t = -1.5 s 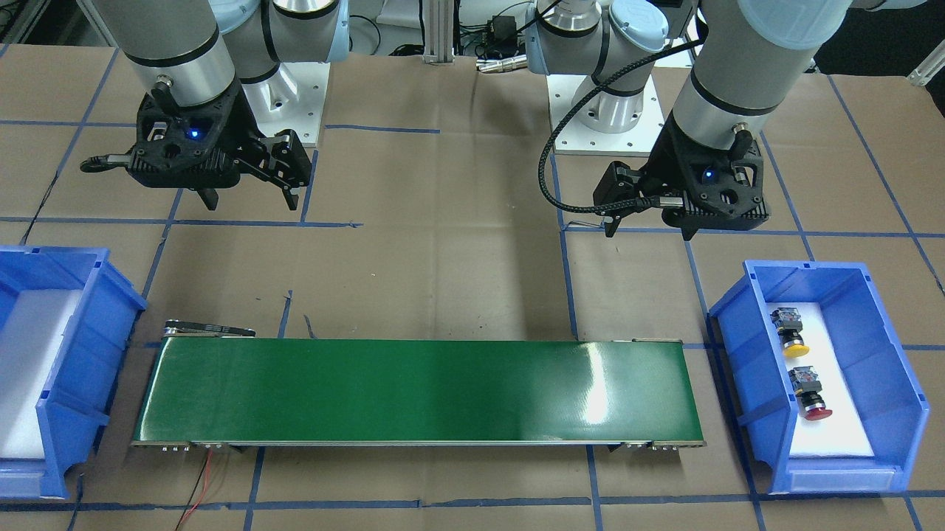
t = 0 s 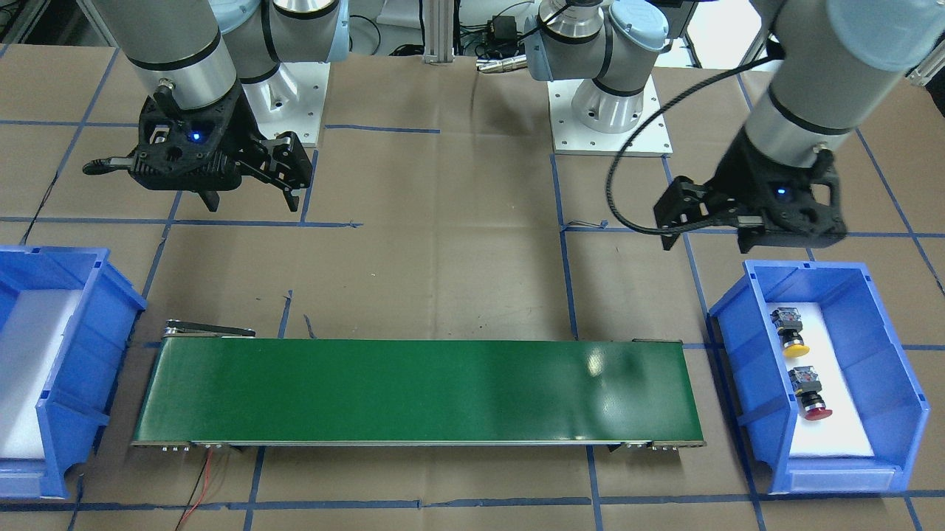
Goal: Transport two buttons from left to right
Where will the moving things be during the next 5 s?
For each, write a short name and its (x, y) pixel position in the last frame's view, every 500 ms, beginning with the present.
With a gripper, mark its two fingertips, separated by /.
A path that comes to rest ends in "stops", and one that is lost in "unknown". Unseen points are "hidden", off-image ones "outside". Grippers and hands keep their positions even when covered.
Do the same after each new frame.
yellow push button: (790, 332) (790, 332) (790, 332) (790, 332) (790, 332) (790, 332) (791, 331) (794, 330) (823, 326) (853, 321) (884, 316)
robot's left gripper: (734, 247)/(664, 244) (855, 263)/(792, 259) (888, 271)/(829, 270) (865, 302)/(809, 301) (843, 321)/(790, 320) (820, 330)/(770, 330) (813, 330)/(767, 330) (805, 331)/(773, 331) (803, 333)/(781, 333) (829, 328)/(806, 328) (882, 313)/(855, 311)

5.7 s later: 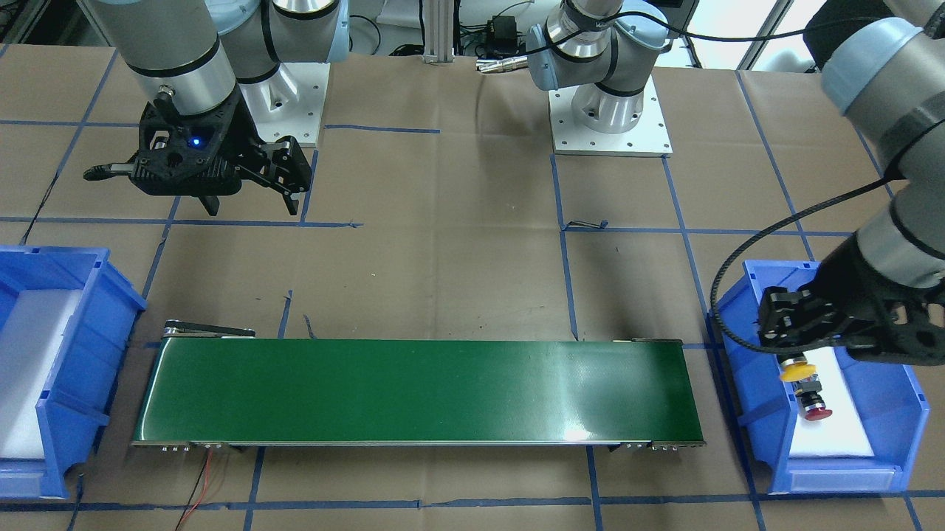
yellow push button: (793, 351) (731, 364) (670, 376) (610, 388) (592, 388) (576, 388) (560, 387) (545, 386) (531, 386) (518, 386) (505, 385)
robot's left gripper: (791, 345)/(760, 343) (665, 372)/(636, 371) (623, 380)/(597, 377) (625, 381)/(594, 378) (671, 380)/(604, 373) (718, 364)/(646, 358) (822, 367)/(750, 362) (910, 353)/(846, 351) (913, 367)/(851, 365) (878, 376)/(820, 375) (856, 378)/(800, 377)

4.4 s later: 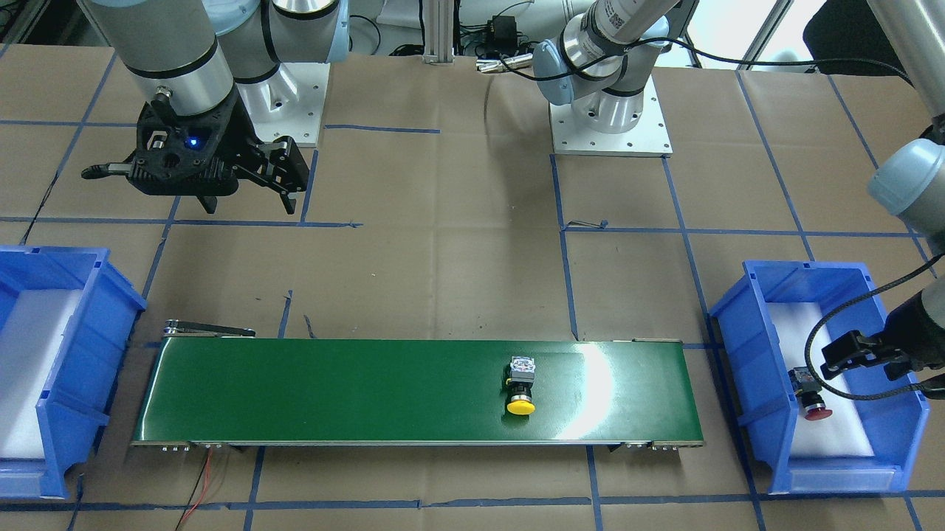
yellow push button: (520, 386) (507, 385) (493, 385) (478, 385) (463, 385) (448, 385) (434, 385) (418, 385) (402, 385) (385, 385) (369, 385)
red push button: (809, 394) (809, 394) (809, 394) (809, 394) (813, 393) (833, 389) (852, 380) (851, 368) (817, 364) (741, 375) (692, 382)
robot's left gripper: (884, 375)/(825, 374) (858, 377)/(802, 376) (849, 384)/(795, 383) (838, 390)/(786, 390) (824, 392)/(789, 392) (827, 392)/(804, 393) (871, 371)/(846, 371) (894, 347)/(867, 346) (820, 360)/(791, 358) (721, 365)/(692, 364) (656, 383)/(629, 381)
robot's right gripper: (289, 208)/(217, 207) (290, 208)/(218, 207) (290, 208)/(218, 207) (292, 206)/(220, 207) (292, 206)/(220, 206) (292, 206)/(220, 206) (292, 206)/(220, 206) (293, 211)/(222, 212) (291, 227)/(219, 227) (291, 274)/(218, 275) (284, 314)/(214, 313)

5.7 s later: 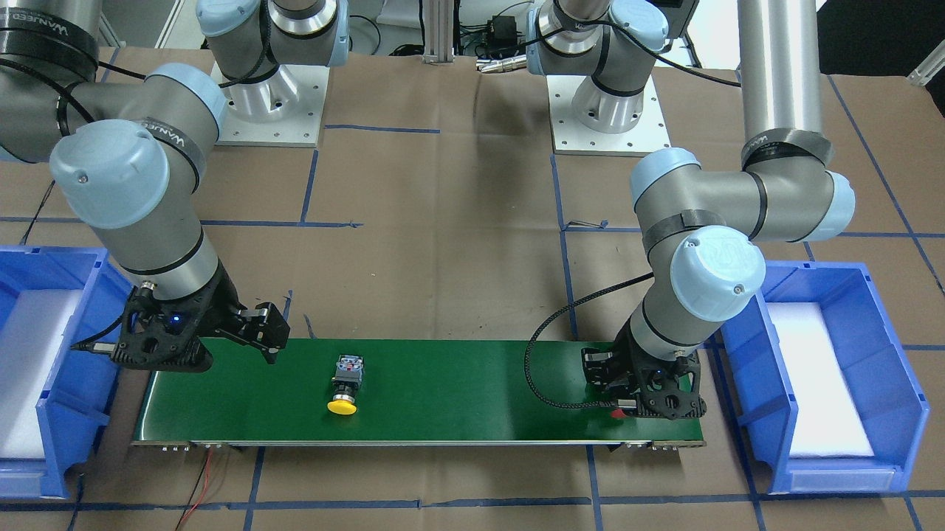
yellow push button: (345, 385) (329, 385) (313, 385) (296, 385) (271, 385) (243, 386) (226, 386) hidden hidden hidden hidden
red push button: (619, 392) (601, 393) (583, 393) (567, 393) (551, 392) (535, 392) (519, 392) (503, 392) (487, 392) (470, 392) (454, 392)
robot's left gripper: (625, 386)/(599, 385) (641, 383)/(586, 381) (669, 370)/(602, 368) (683, 314)/(610, 310) (680, 264)/(606, 258) (671, 223)/(602, 218) (673, 220)/(604, 215) (678, 225)/(609, 220) stops
robot's right gripper: (270, 355)/(202, 352) (279, 364)/(213, 362) (288, 368)/(224, 367) (303, 378)/(241, 378) (306, 384)/(248, 384) (282, 387)/(254, 388) (199, 374)/(165, 375) (18, 342)/outside (14, 316)/outside (38, 330)/(8, 331) (71, 332)/(44, 334)

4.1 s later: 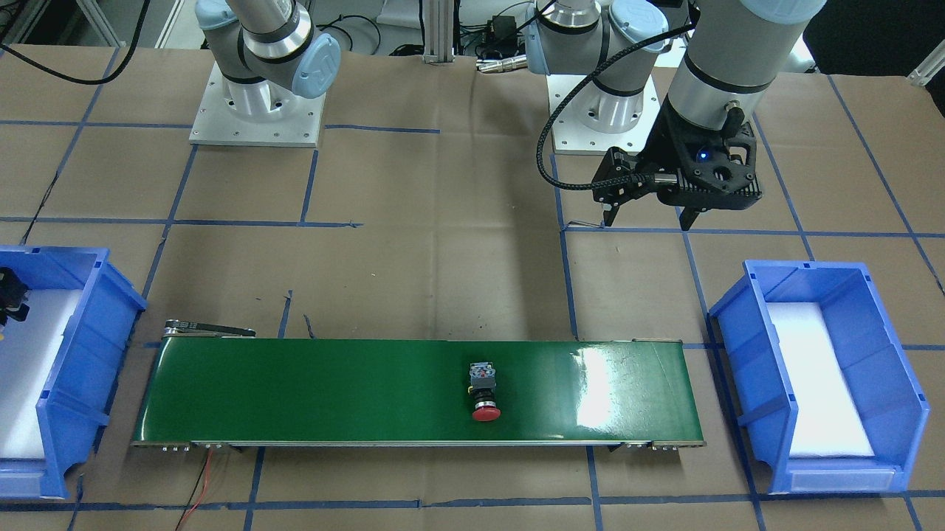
red push button: (483, 392) (466, 392) (450, 392) (433, 392) (416, 392) (399, 392) (382, 392) (366, 392) (350, 392) (333, 392) (317, 392)
robot's right gripper: (20, 316)/outside (48, 334)/(19, 336) (75, 329)/(48, 331) (84, 321)/(33, 324) (57, 314)/outside (22, 301)/outside (87, 323)/(5, 318) (233, 319)/(156, 312) (270, 306)/(197, 303) (281, 327)/(213, 324) (285, 362)/(219, 359)

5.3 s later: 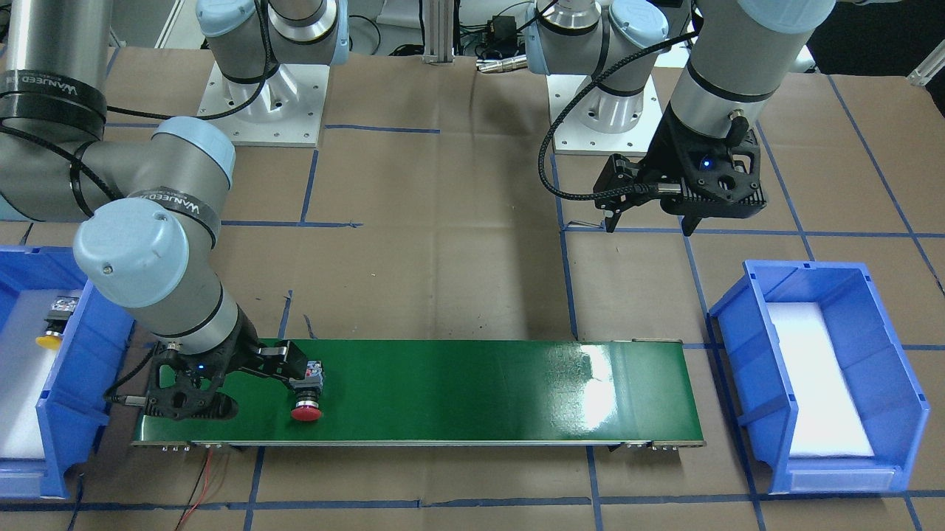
red push button: (307, 392) (291, 392) (276, 392) (236, 394) hidden hidden (3, 389) (7, 389) (14, 389) (18, 391) (21, 393)
robot's left gripper: (680, 232)/(610, 228) (679, 220)/(609, 216) stops
robot's right gripper: (290, 379)/(225, 376) (300, 385)/(238, 383) (304, 389)/(247, 387) (261, 394)/(232, 392) (141, 378)/(111, 374) outside (6, 394)/outside (24, 390)/outside (31, 392)/(5, 391) (37, 394)/(11, 393) (44, 394)/(4, 392)

